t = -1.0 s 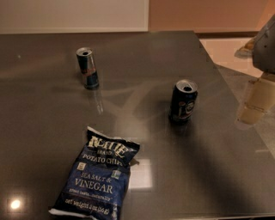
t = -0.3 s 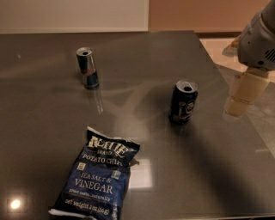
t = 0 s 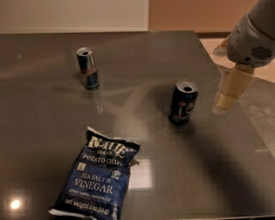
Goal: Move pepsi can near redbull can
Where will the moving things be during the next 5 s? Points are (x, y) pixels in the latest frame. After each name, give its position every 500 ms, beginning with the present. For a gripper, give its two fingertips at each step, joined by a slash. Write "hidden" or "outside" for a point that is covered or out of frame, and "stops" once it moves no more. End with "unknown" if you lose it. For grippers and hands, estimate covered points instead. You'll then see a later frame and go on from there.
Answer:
dark blue Pepsi can: (183, 102) (183, 102) (183, 102) (183, 102) (182, 102) (175, 96) (161, 84) (147, 76) (132, 71) (122, 71) (116, 72)
robot gripper: (218, 111)/(214, 52) (208, 115)/(202, 63) (198, 119)/(192, 71) (191, 118)/(186, 76) (183, 110)/(181, 84) (175, 103)/(173, 78) (161, 91)/(159, 67) (146, 82)/(145, 60) (131, 77)/(131, 56) (120, 76)/(120, 56) (113, 75)/(114, 56)

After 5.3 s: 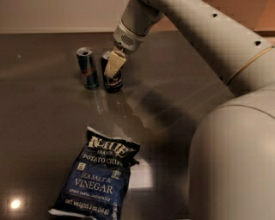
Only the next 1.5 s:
robot gripper: (108, 75)/(110, 56) (105, 77)/(107, 59) (103, 81)/(106, 57) (102, 85)/(106, 54)

